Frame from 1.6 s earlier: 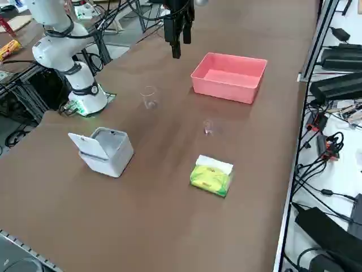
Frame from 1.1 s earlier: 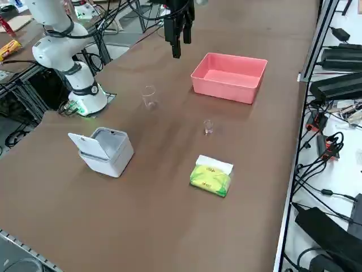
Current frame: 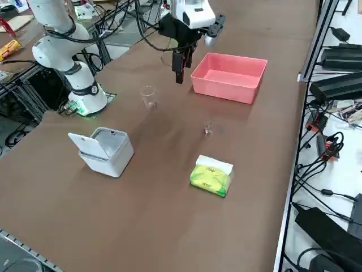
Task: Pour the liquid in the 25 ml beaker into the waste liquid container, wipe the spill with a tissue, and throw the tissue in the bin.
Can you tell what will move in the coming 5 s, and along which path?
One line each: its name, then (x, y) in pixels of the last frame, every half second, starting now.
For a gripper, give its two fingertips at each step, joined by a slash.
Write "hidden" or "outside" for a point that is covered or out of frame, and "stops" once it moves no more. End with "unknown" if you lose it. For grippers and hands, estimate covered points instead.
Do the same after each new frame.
gripper: (180, 82)/(188, 66) (189, 103)/(190, 85) (196, 121)/(190, 102) (203, 123)/(190, 107) (205, 127)/(190, 113) (207, 128)/(190, 117) (206, 132)/(188, 123) (207, 134)/(189, 126) (211, 136)/(193, 128) (214, 134)/(196, 127) (217, 134)/(199, 127)

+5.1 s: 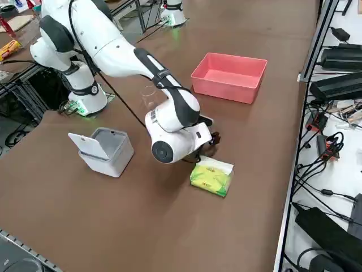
gripper: (217, 134)/(199, 127) (218, 134)/(200, 127) (220, 131)/(202, 124) (220, 129)/(203, 123) (220, 129)/(203, 123) (219, 129)/(204, 123) (217, 128)/(206, 124) (216, 128)/(207, 124) (219, 126)/(210, 123) (226, 119)/(216, 116) (233, 108)/(223, 106)

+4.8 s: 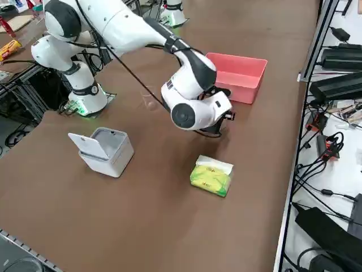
small clear 25 ml beaker: hidden hidden hidden hidden (232, 83) (231, 79) (229, 75) (231, 69) (233, 63) (232, 60) (230, 58)
gripper: (230, 114)/(220, 112) (236, 104)/(225, 102) (237, 99)/(227, 97) (240, 89)/(230, 87) (237, 88)/(227, 86) (237, 81)/(228, 77) (234, 80)/(225, 77) (237, 70)/(228, 67) (238, 68)/(229, 65) (237, 66)/(228, 63) (235, 64)/(226, 61)

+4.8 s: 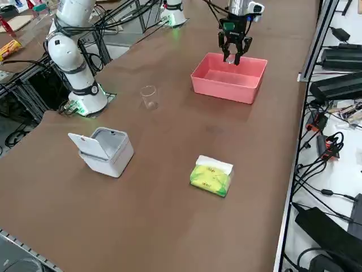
small clear 25 ml beaker: (231, 58) (230, 58) (229, 57) (228, 57) (227, 55) (226, 55) (227, 55) (226, 55) (224, 58) stops
gripper: (236, 64)/(227, 62) (235, 64)/(226, 62) (234, 64)/(225, 62) (233, 63)/(223, 62) (231, 63)/(222, 62) (231, 62)/(222, 62) (232, 63)/(222, 62) (231, 62)/(222, 62) (228, 64)/(218, 64) (226, 69)/(216, 69) (226, 69)/(216, 69)

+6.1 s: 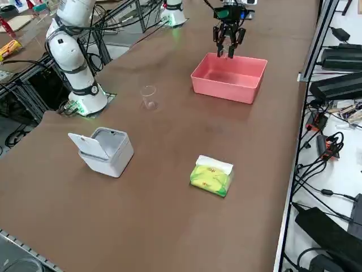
small clear 25 ml beaker: (225, 51) (230, 53) (235, 55) (237, 56) hidden hidden hidden hidden hidden hidden hidden
gripper: (230, 58)/(221, 57) (233, 54)/(224, 51) (240, 61)/(231, 56) (246, 65)/(235, 61) (246, 78)/(235, 75) (238, 93)/(227, 91) (225, 106)/(215, 103) (215, 115)/(205, 112) (211, 120)/(202, 117) (209, 122)/(201, 119) (208, 124)/(200, 121)

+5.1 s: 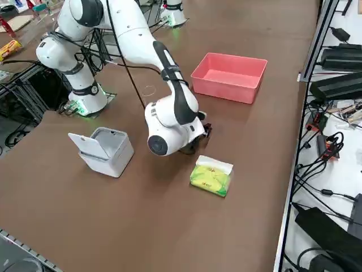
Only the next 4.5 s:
gripper: (209, 125)/(199, 121) (211, 126)/(198, 121) (212, 127)/(195, 121) (212, 131)/(195, 125) (203, 135)/(185, 128) (190, 137)/(172, 128) (188, 141)/(173, 125) (191, 146)/(184, 125) (192, 151)/(197, 129) (196, 162)/(207, 144)

